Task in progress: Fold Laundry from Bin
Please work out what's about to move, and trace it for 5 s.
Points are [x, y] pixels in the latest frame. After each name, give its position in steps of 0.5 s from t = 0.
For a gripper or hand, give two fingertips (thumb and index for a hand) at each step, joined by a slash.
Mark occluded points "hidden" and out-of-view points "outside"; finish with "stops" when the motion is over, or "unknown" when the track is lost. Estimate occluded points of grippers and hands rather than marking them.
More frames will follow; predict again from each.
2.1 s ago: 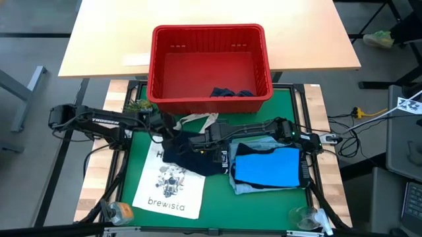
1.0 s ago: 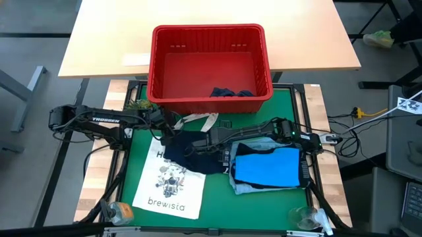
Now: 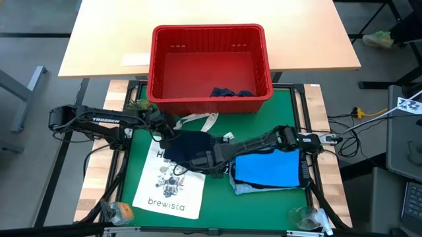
white printed tote bag: [173, 172] [173, 172] [173, 172] [173, 172] [172, 173] [167, 174] stops
robot's left gripper: [174, 132]/[175, 133] [168, 126]/[168, 126] [174, 144]/[174, 144] [173, 155]/[173, 155] [165, 157]/[165, 157] [160, 159]/[160, 159] [159, 160]/[159, 160] [159, 160]/[159, 160] [160, 157]/[160, 161] [160, 158]/[160, 166] [159, 159]/[159, 166]
robot's right gripper: [215, 158]/[215, 151] [218, 167]/[218, 159] [212, 170]/[212, 162] [218, 171]/[218, 164] [224, 173]/[224, 166] [221, 175]/[220, 168] [222, 173]/[221, 165] [222, 178]/[219, 171] stops

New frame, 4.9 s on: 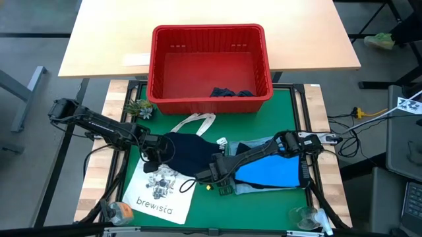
robot's left gripper: [159, 159]/[159, 166] [160, 159]/[159, 166] [160, 159]/[160, 166] [160, 159]/[160, 166] [162, 160]/[162, 167] [170, 155]/[169, 163] [169, 156]/[168, 164] [168, 155]/[167, 162] [169, 157]/[169, 157] [167, 158]/[167, 158] [171, 159]/[171, 160]
robot's right gripper: [222, 181]/[220, 174] [217, 181]/[216, 174] [217, 180]/[215, 173] [222, 179]/[221, 172] [222, 180]/[221, 173] [222, 181]/[221, 174] [222, 181]/[221, 174] [222, 181]/[221, 174] [221, 177]/[220, 176] [220, 174]/[220, 174] [222, 156]/[222, 156]

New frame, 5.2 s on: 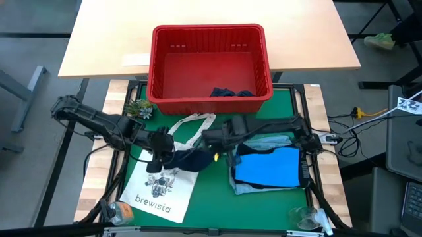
navy Puma boxer briefs: [193, 157] [215, 144] [246, 137] [263, 138] [267, 146] [268, 153] [268, 157] [268, 160] [268, 163] stops
robot's left gripper: [173, 157]/[173, 157] [195, 142]/[195, 142] [230, 134]/[230, 135] [239, 131]/[239, 131] [238, 147]/[238, 147] [238, 165]/[238, 165] [236, 174]/[236, 175] [233, 179]/[233, 185] [234, 180]/[233, 187] [233, 180]/[232, 187] [242, 165]/[241, 172]
robot's right gripper: [222, 147]/[222, 146] [240, 124]/[240, 124] [276, 120]/[276, 120] [297, 130]/[297, 130] [307, 147]/[307, 147] [307, 155]/[307, 155] [310, 165]/[310, 165] [312, 167]/[312, 167] [312, 168]/[311, 165] [311, 170]/[309, 164] [283, 147]/[282, 139]

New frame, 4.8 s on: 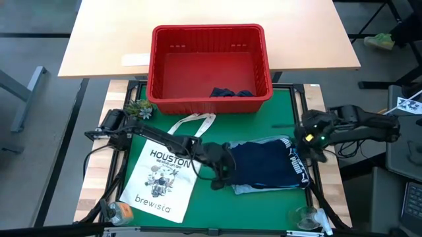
navy Puma boxer briefs: [268, 164] [268, 164] [268, 164] [268, 164] [267, 164] [267, 164] [266, 163] [260, 162] [250, 163] [241, 166] [235, 167]
bright blue and black boxer briefs: [270, 167] [270, 167] [270, 167] [270, 167] [270, 167] [270, 166] [269, 165] [263, 165] [253, 166] [245, 168] [239, 168]
pale grey-blue boxer briefs: [266, 165] [266, 165] [266, 165] [266, 165] [266, 165] [266, 165] [265, 162] [261, 162] [251, 163] [242, 165] [236, 166]
robot's left gripper: [239, 172]/[238, 179] [242, 165]/[241, 173] [237, 169]/[237, 176] [243, 172]/[242, 180] [239, 192]/[237, 200] [239, 186]/[237, 193] [233, 177]/[231, 183] [229, 173]/[229, 173] [212, 177]/[212, 177] [201, 189]/[201, 190] [204, 189]/[205, 194]
robot's right gripper: [301, 164]/[297, 158] [282, 145]/[282, 138] [287, 143]/[287, 135] [287, 142]/[286, 134] [282, 142]/[281, 134] [282, 142]/[281, 134] [282, 142]/[281, 134] [284, 145]/[283, 137] [294, 154]/[293, 147] [294, 164]/[294, 157] [290, 162]/[290, 155]

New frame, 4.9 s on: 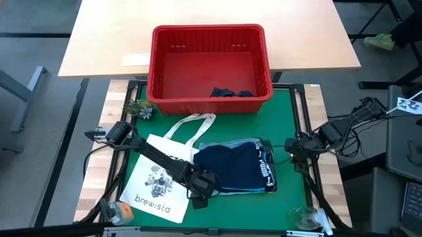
robot's left gripper: [203, 188]/[203, 192] [212, 194]/[212, 199] [209, 197]/[209, 202] [222, 160]/[222, 164] [224, 146]/[224, 150] [214, 156]/[214, 159] [218, 172]/[217, 176] [209, 160]/[208, 164] [209, 151]/[210, 155] [208, 137]/[208, 141] [206, 132]/[206, 136]
robot's right gripper: [290, 163]/[290, 156] [289, 161]/[289, 154] [285, 165]/[284, 158] [272, 175]/[270, 167] [264, 188]/[261, 180] [263, 179]/[262, 172] [256, 160]/[256, 152] [260, 162]/[259, 154] [264, 173]/[262, 165] [251, 160]/[250, 151] [234, 87]/[236, 78]

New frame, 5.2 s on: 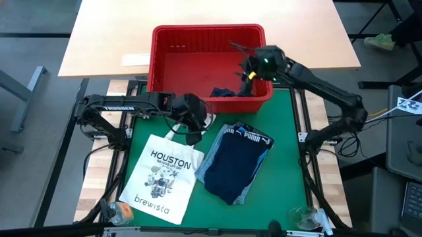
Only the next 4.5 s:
crumpled dark blue garment: [232, 95] [232, 95] [232, 95] [232, 95] [233, 95] [233, 95] [233, 95] [233, 95] [231, 94] [223, 78]
human hand: outside [243, 230]/[260, 226] [243, 232]/[259, 228] outside outside outside outside outside [251, 232]/[258, 228] [245, 224]/[253, 220]
robot's left gripper: [206, 127]/[207, 131] [206, 118]/[207, 122] [205, 113]/[206, 117] stops
robot's right gripper: [235, 74]/[238, 66] [227, 71]/[230, 64] [227, 76]/[229, 70] [230, 92]/[231, 86] [233, 95]/[233, 89] [236, 101]/[236, 95] [236, 101]/[236, 96] [234, 104]/[234, 100] [233, 102]/[233, 102] [223, 75]/[223, 75]

